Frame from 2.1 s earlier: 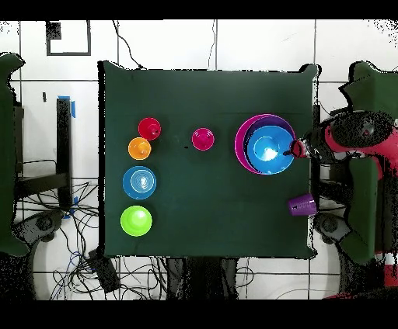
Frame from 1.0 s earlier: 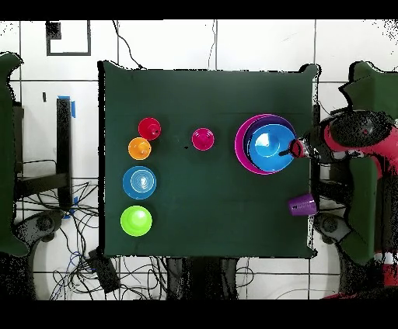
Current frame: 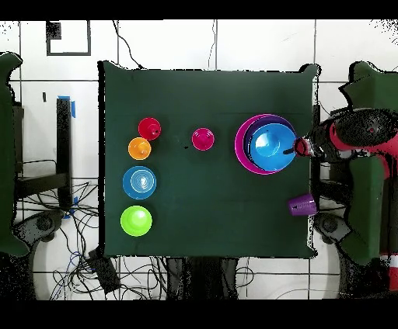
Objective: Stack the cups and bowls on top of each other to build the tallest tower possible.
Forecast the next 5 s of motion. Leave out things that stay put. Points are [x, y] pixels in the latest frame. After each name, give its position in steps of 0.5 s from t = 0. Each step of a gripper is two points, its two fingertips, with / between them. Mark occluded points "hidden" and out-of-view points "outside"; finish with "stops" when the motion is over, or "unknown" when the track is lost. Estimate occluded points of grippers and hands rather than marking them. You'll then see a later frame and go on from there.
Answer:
robot gripper: [284, 153]/[295, 156] [291, 150]/[302, 153] [295, 145]/[306, 149] [292, 147]/[303, 150] [282, 153]/[294, 157] [256, 160]/[267, 163] [231, 161]/[243, 164] [216, 153]/[228, 156] [210, 153]/[221, 156] [201, 151]/[213, 153] [193, 149]/[205, 151]

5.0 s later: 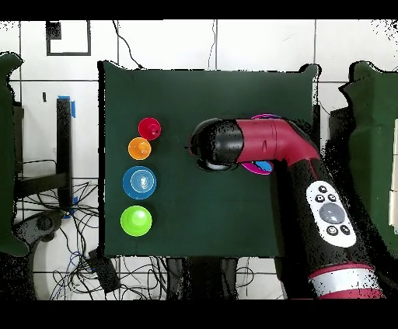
robot gripper: [193, 149]/[205, 151] [189, 149]/[200, 151] [187, 149]/[198, 151] [188, 148]/[199, 150] [188, 146]/[200, 148] [188, 142]/[199, 144] [188, 140]/[200, 143] [188, 140]/[200, 143] [188, 140]/[200, 142] [189, 137]/[200, 140] [190, 135]/[201, 138]

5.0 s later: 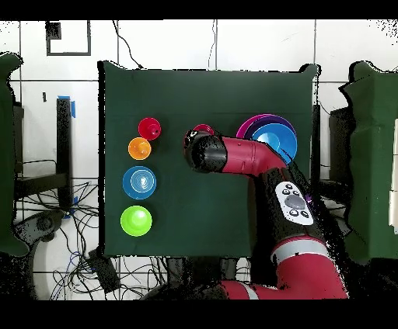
pink cup: [203, 135] [203, 135] [203, 135] [203, 135] [203, 135] [199, 140] [197, 145] [199, 148] [205, 142] [216, 140] [225, 136]
robot gripper: [190, 135]/[201, 138] [190, 134]/[201, 137] [191, 134]/[199, 137] [192, 135]/[196, 136] [192, 136]/[195, 137] [187, 142]/[190, 143] [186, 146]/[189, 148] [188, 150]/[191, 150] [194, 145]/[197, 146] [205, 142]/[208, 143] [214, 137]/[217, 137]

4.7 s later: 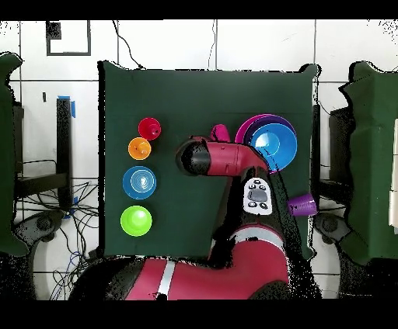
pink cup: [221, 139] [227, 134] [226, 135] hidden hidden [193, 156] [193, 160] [194, 166] [201, 172] [212, 172] [221, 169]
robot gripper: [210, 142]/[213, 142] [216, 135]/[219, 135] [214, 136]/[217, 136] [197, 138]/[200, 139] [179, 143]/[182, 143] [176, 150]/[179, 151] [178, 156]/[181, 156] [178, 161]/[181, 162] [183, 165]/[187, 167] [194, 165]/[198, 166] [203, 163]/[207, 164]

